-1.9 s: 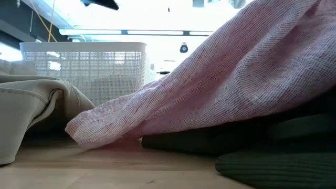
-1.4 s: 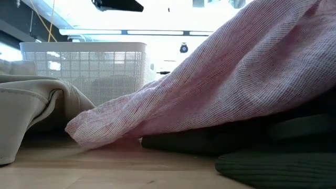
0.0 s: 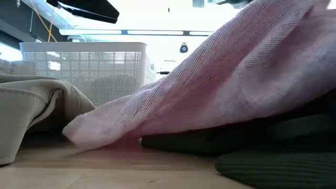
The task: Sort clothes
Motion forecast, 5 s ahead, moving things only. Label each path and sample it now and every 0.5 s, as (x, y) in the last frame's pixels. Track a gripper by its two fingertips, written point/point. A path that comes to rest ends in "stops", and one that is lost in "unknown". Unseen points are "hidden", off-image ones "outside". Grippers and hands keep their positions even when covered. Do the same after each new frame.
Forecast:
pink woven shirt: (239, 78) (169, 93) (155, 96) (153, 97) (154, 97) (127, 91) (129, 91) (138, 93) stops
dark green sweater: (276, 125) (276, 125) (276, 125) (271, 125) (277, 118) (255, 105) (203, 55) (154, 14) (140, 41) (131, 62) (130, 66)
robot's left gripper: (117, 19)/(118, 15) (116, 21)/(117, 19) (115, 22)/(117, 18) (115, 23)/(116, 19) (115, 23)/(116, 19) (112, 20)/(113, 15) outside outside outside outside outside
robot's right gripper: (278, 61)/(278, 61) (192, 1)/(192, 1) outside/(324, 15) (330, 118)/(317, 129) (328, 151)/(322, 150) outside outside outside outside (119, 34)/(120, 36) (136, 15)/(140, 22)

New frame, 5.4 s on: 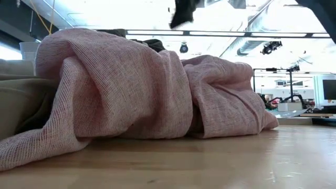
dark green sweater: (130, 67) (130, 67) (125, 64) (116, 58) (114, 66) (114, 68) (113, 68) (112, 67) stops
white plastic laundry basket: (87, 82) (87, 82) (85, 79) (81, 75) (87, 79) stops
robot's left gripper: outside outside outside outside outside outside outside outside outside (62, 26)/(59, 17) (70, 71)/(72, 73)
robot's right gripper: (168, 31)/(170, 34) (174, 82)/(179, 84) (162, 74)/(163, 81) (137, 16)/(135, 26) (142, 11)/(144, 18) (160, 75)/(164, 76) (154, 76)/(154, 76) (141, 4)/(141, 5) (142, 39)/(145, 41) (164, 12)/(167, 15) (188, 0)/(191, 1)

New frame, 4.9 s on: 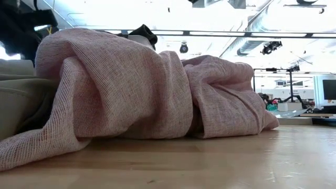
dark green sweater: (110, 66) (110, 66) (109, 66) (104, 75) (104, 72) (99, 79) hidden hidden hidden hidden hidden
robot's left gripper: (63, 72)/(64, 75) (110, 34)/(110, 30) (131, 16)/(136, 15) (113, 64)/(116, 64) (128, 17)/(130, 13) (128, 69)/(130, 69) (111, 70)/(112, 69) (132, 38)/(133, 37) (130, 91)/(131, 91) (119, 59)/(119, 59) (117, 96)/(117, 96)
robot's right gripper: (186, 4)/(189, 6) outside outside (200, 2)/(202, 0) (209, 5)/(212, 1) (209, 3)/outside (210, 4)/outside (210, 3)/outside (211, 4)/(213, 0) (211, 4)/(214, 1) (210, 6)/(213, 3)

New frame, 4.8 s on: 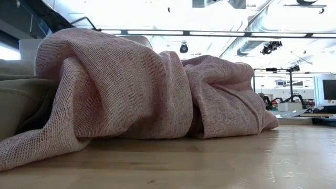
pink woven shirt: (138, 93) (139, 93) (139, 93) (139, 93) (139, 93) (139, 93) (139, 93) (139, 93) (139, 93) (139, 93) (171, 94)
beige garment: (29, 105) (29, 105) (29, 105) (29, 105) (29, 105) (29, 105) (29, 105) (29, 105) (29, 106) (29, 107) (52, 105)
robot's left gripper: (110, 99)/(110, 99) (136, 61)/(136, 61) (134, 105)/(134, 105) (135, 57)/(135, 57) (112, 77)/(112, 77) (113, 103)/(113, 103) (122, 27)/(122, 27) outside outside (18, 98)/(5, 94) (20, 141)/(4, 143)

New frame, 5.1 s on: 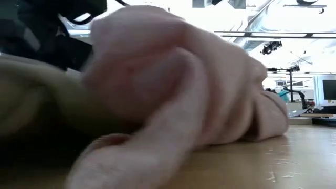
pink woven shirt: (178, 94) (289, 90) (274, 91) (260, 92) (257, 92) stops
beige garment: (58, 104) (150, 83) (133, 57) (116, 30) (102, 47) (92, 69) (90, 68) (90, 68) (90, 70) (86, 70) (83, 71)
robot's left gripper: (26, 138)/(20, 138) outside outside outside (110, 48)/(111, 48) (98, 82)/(100, 81) (88, 41)/(91, 40) (129, 39)/(131, 38) (121, 96)/(122, 96) (126, 57)/(126, 56) (117, 76)/(117, 76)

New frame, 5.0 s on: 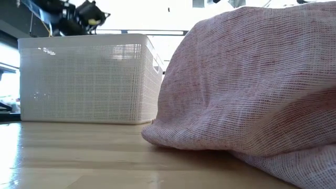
robot's left gripper: (117, 76)/(117, 76) (120, 89)/(120, 89) (129, 43)/(129, 43) (130, 89)/(130, 88) (128, 70)/(128, 70) (108, 37)/(108, 37) (109, 32)/(115, 31) (116, 87)/(116, 87) (120, 56)/(121, 56) (108, 31)/(111, 28) (121, 69)/(121, 69)
robot's right gripper: (212, 7)/(215, 3) (210, 11)/(213, 8) (208, 9)/(211, 6) (208, 10)/(211, 7) (208, 10)/(211, 7) (209, 11)/(212, 9) stops

